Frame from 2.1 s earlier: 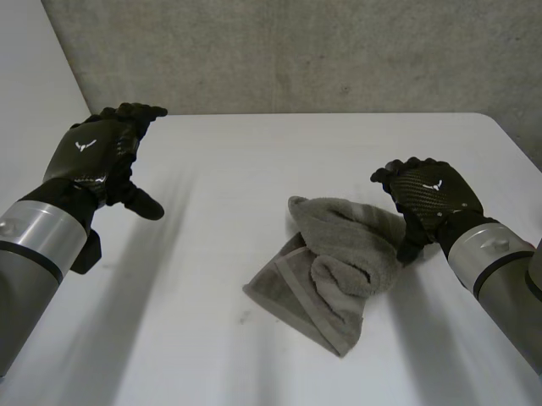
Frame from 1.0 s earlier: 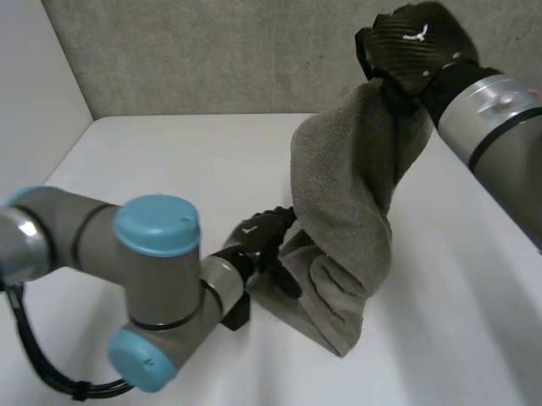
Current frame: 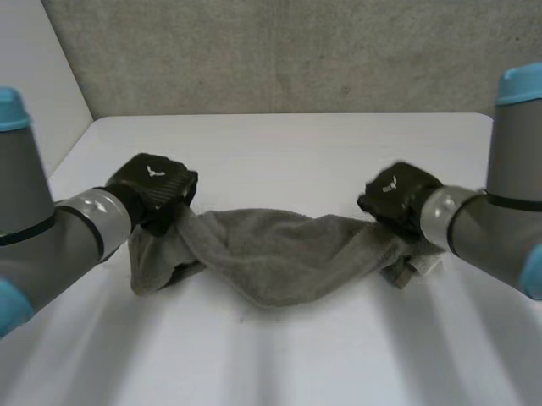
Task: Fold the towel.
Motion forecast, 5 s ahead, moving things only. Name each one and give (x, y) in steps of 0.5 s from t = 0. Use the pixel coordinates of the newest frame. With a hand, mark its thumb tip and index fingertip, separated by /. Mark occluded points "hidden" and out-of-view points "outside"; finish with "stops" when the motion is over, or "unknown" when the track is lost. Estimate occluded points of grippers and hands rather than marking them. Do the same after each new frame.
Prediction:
gray towel: (275, 252) (254, 74) (270, 222) (277, 237) (273, 238) (269, 232) (260, 218) (241, 178) (264, 191) (282, 211) (279, 220)
left robot hand: (174, 222)/(190, 201) (156, 104)/(166, 83) (177, 262)/(193, 231) (154, 281)/(180, 233) (154, 257)/(174, 217) (144, 232)/(161, 207) (123, 151)/(136, 132) (108, 98)/(120, 77) (129, 174)/(141, 154) (142, 244)/(155, 225) (132, 258)/(143, 243)
right robot hand: (385, 227)/(365, 209) (377, 112)/(358, 88) (380, 250)/(352, 220) (424, 278)/(382, 224) (426, 266)/(393, 209) (407, 266)/(372, 209) (360, 263)/(322, 206) (361, 155)/(340, 129) (371, 201)/(352, 181) (381, 249)/(360, 228) (391, 232)/(371, 213)

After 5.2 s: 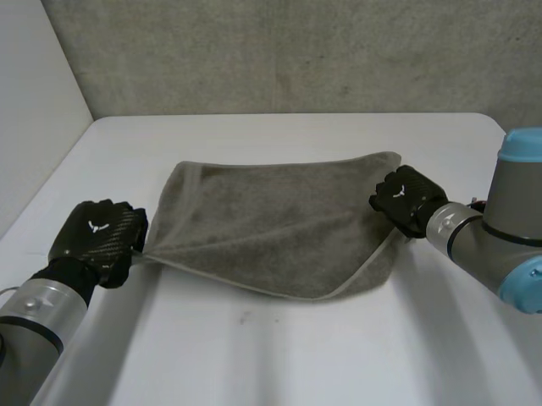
gray towel: (278, 224) (275, 186) (275, 226) (273, 182) (267, 140) (254, 194) (261, 175) (268, 155) (280, 200) (287, 253) (289, 243)
left robot hand: (129, 263)/(138, 250) (86, 181)/(98, 161) (100, 184)/(111, 170) (114, 163)/(124, 147) (113, 155)/(121, 137) (76, 230)/(86, 214) (98, 206)/(108, 190) (120, 182)/(129, 166) (126, 242)/(137, 228) (126, 245)/(139, 231) (148, 207)/(168, 167)
right robot hand: (395, 226)/(375, 206) (472, 133)/(452, 113) (482, 164)/(462, 147) (450, 150)/(430, 129) (423, 136)/(405, 110) (439, 188)/(418, 166) (429, 174)/(410, 152) (420, 159)/(403, 138) (432, 233)/(414, 216) (451, 244)/(431, 229) (433, 204)/(421, 175)

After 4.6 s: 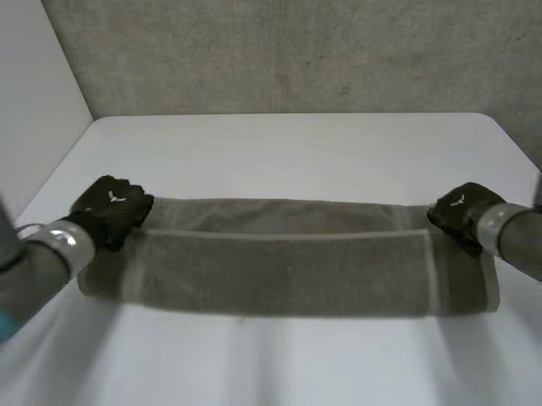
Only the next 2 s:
gray towel: (288, 259) (290, 239) (310, 239) (331, 240) (347, 241)
left robot hand: (127, 237)/(140, 222) (153, 200)/(174, 154) (151, 211)/(170, 152) (149, 223)/(166, 151) (147, 232)/(163, 150)
right robot hand: (453, 237)/(434, 221) (429, 196)/(418, 164) (407, 191)/(391, 163) (386, 186)/(365, 162) (368, 182)/(344, 161)

